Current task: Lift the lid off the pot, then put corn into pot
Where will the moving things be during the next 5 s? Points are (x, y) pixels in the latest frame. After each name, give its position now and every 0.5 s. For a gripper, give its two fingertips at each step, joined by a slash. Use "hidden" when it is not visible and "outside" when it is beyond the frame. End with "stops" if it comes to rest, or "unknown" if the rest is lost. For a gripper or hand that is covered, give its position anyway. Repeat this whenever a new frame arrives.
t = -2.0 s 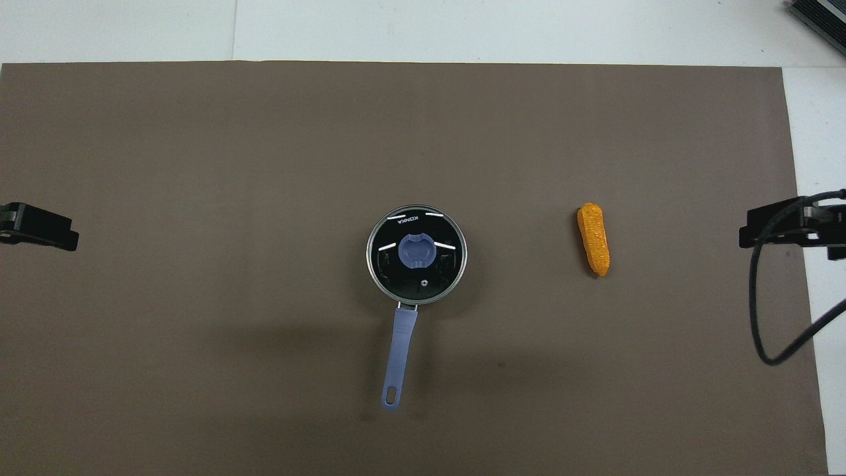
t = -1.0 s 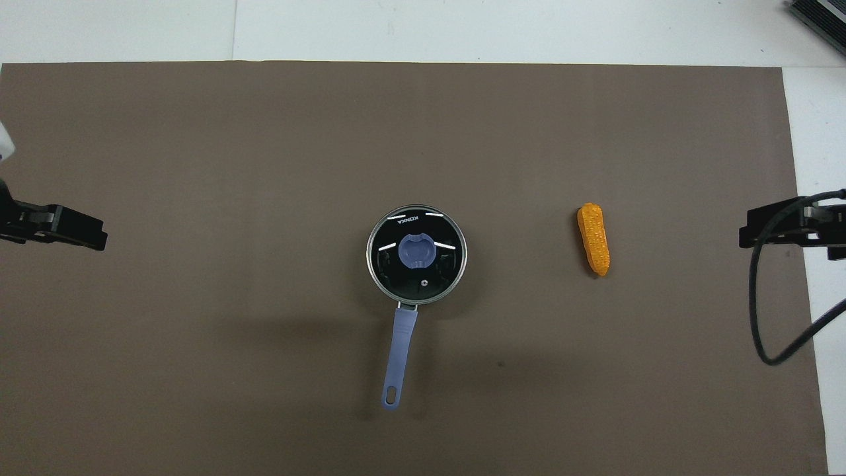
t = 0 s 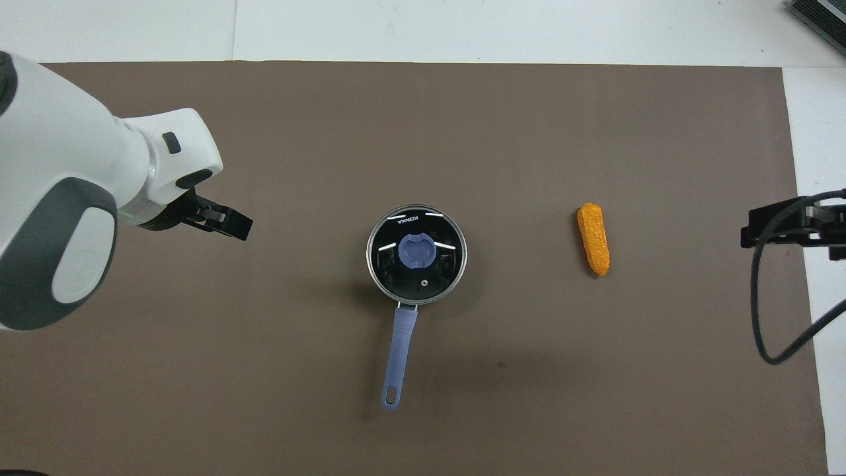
glass lid with blue knob: (416, 254) (416, 254) (416, 254) (416, 254) (416, 254) (416, 254) (416, 253) (412, 251) (406, 247) (325, 212) (222, 189)
orange corn cob: (594, 239) (594, 239) (594, 239) (594, 239) (594, 239) (594, 239) (592, 239) (590, 238) (590, 235) (582, 218) (518, 221)
left gripper: (250, 223)/(243, 239) (329, 223)/(322, 239) (413, 235)/(406, 250) (445, 235)/(437, 256) (438, 233)/(427, 262) (426, 234)/(416, 266) (422, 236)/(412, 265) (417, 238)/(409, 260) (409, 235)/(401, 257) (320, 200)/(314, 221) (211, 175)/(207, 197)
right gripper: (743, 227)/(743, 246) (734, 213)/(734, 231) (689, 202)/(689, 220) (639, 204)/(641, 219) (603, 211)/(616, 221) (581, 226)/(610, 228) (578, 234)/(605, 234) (579, 233)/(601, 233) (579, 229)/(601, 229) (572, 213)/(595, 214) (508, 213)/(531, 216)

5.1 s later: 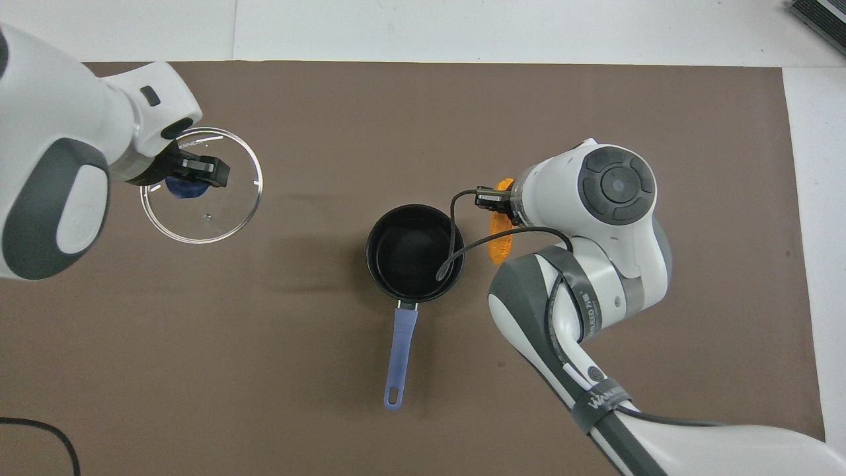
glass lid with blue knob: (201, 185) (105, 200) (103, 243) (129, 273) (140, 286) stops
orange corn cob: (502, 222) (451, 237) (419, 246) (414, 245) (405, 248) stops
left gripper: (189, 171)/(185, 193) (84, 185)/(80, 206) (83, 231)/(79, 251) (114, 261)/(111, 280) (126, 270)/(122, 293) (131, 227)/(130, 245) (107, 209)/(106, 225) (81, 217)/(79, 233) (84, 221)/(83, 237) stops
right gripper: (492, 214)/(516, 217) (442, 227)/(464, 234) (411, 237)/(433, 244) (407, 235)/(427, 245) (401, 231)/(429, 247) (404, 207)/(425, 223) (487, 181)/(496, 198) (616, 174)/(618, 190) (708, 181)/(709, 197) (732, 189)/(732, 205) (723, 197)/(723, 213)

